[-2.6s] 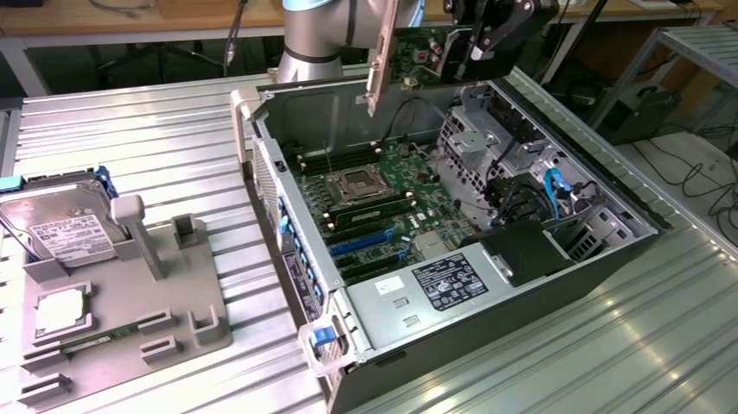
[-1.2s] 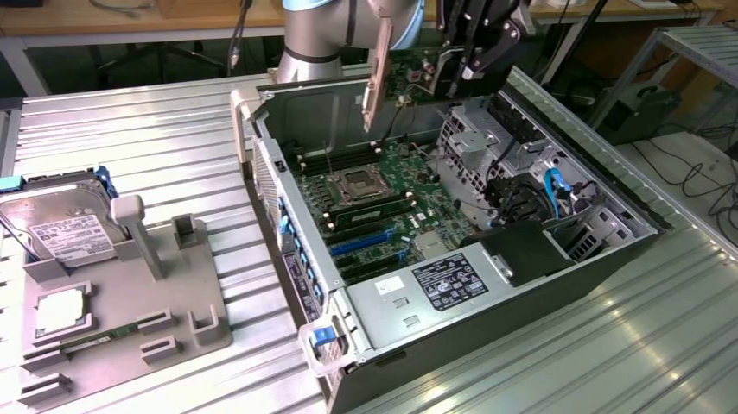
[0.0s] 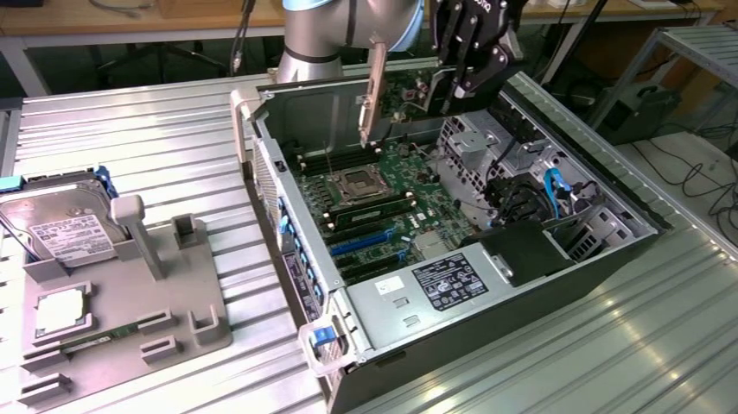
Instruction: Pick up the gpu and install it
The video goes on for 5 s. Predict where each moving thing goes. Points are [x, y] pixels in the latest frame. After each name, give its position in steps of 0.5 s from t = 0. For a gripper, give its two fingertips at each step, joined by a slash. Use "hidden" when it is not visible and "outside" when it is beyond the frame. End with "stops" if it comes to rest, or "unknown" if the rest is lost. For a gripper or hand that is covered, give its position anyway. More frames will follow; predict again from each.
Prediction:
graphics card: [432, 93] [428, 102] [426, 106] [423, 107] [417, 111] [408, 120] [402, 128] [400, 133] [397, 137] [394, 140] [391, 148]
gripper: [441, 101]/[450, 111] [439, 108]/[447, 118] [436, 112]/[444, 122] [432, 109]/[440, 119] [429, 114]/[436, 124] [418, 122]/[425, 132] [411, 129]/[418, 139] [408, 135]/[415, 146] [408, 136]/[414, 147] [404, 141]/[410, 152] [402, 147]/[409, 158]

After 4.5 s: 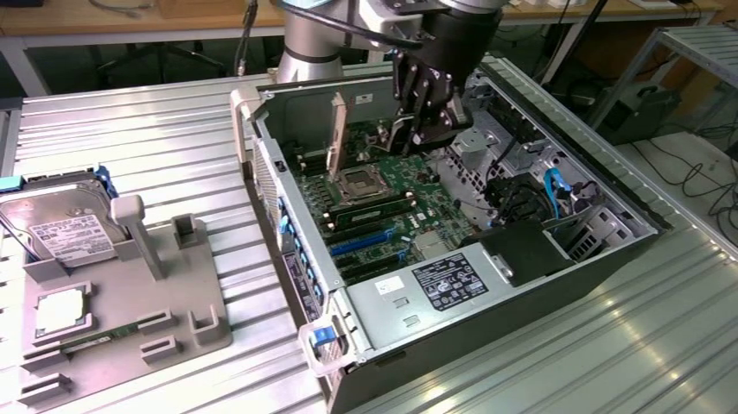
graphics card: [394, 140] [391, 148] [387, 154] [383, 160] [381, 165] [379, 171] [378, 178] [378, 183] [378, 187] [377, 191] [374, 195]
gripper: [404, 141]/[410, 152] [402, 147]/[409, 158] [396, 153]/[402, 164] [393, 158]/[399, 169] [391, 162]/[397, 173] [389, 168]/[394, 179] [389, 176]/[395, 187] [389, 182]/[395, 193] [388, 185]/[394, 196] [388, 189]/[394, 200] [387, 193]/[392, 204]

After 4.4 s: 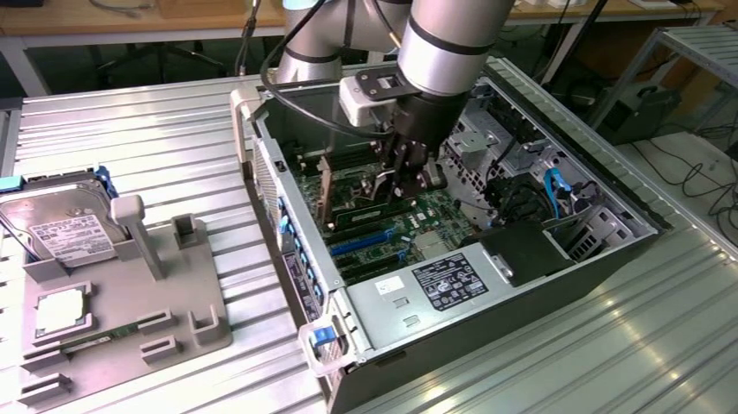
graphics card: [377, 190] [375, 194] [372, 199] [370, 203] [368, 207] [367, 211] [366, 214] [364, 218] stops
gripper: [388, 188]/[394, 199] [387, 193]/[392, 203] [385, 196]/[390, 207] [383, 201]/[389, 212] [383, 206]/[388, 216] [380, 211]/[385, 221] [378, 216]/[384, 227] [377, 217]/[383, 228] [376, 219]/[381, 230] stops

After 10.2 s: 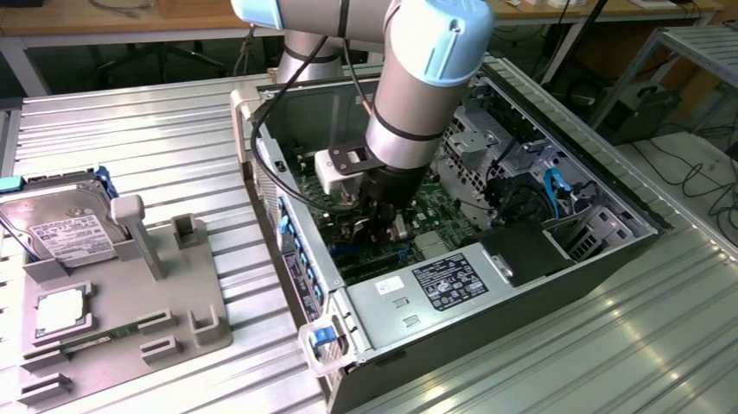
gripper: [365, 232]/[370, 242] [365, 233]/[370, 243] [365, 233]/[369, 244] [364, 237]/[368, 247] [364, 237]/[368, 247] [364, 237]/[368, 247] [363, 235]/[369, 249] [364, 232]/[371, 247] [367, 222]/[374, 237] [370, 211]/[377, 226] [371, 205]/[379, 220]

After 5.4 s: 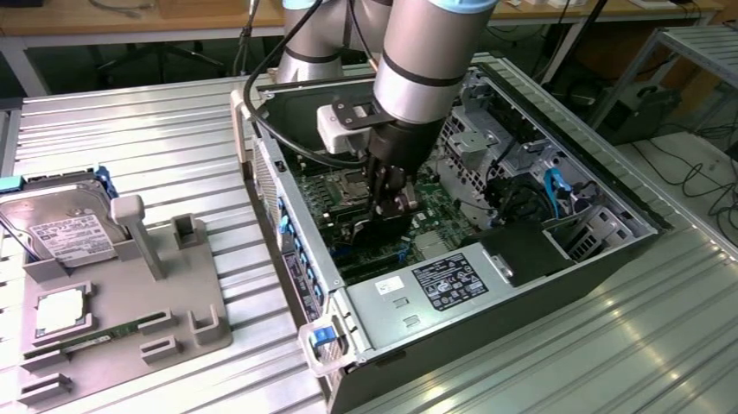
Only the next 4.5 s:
gripper: [372, 207]/[378, 219] [375, 213]/[375, 213] [375, 213]/[375, 213] [372, 214]/[372, 214] [364, 216]/[365, 217] [357, 218]/[357, 219] [352, 220]/[352, 220] stops

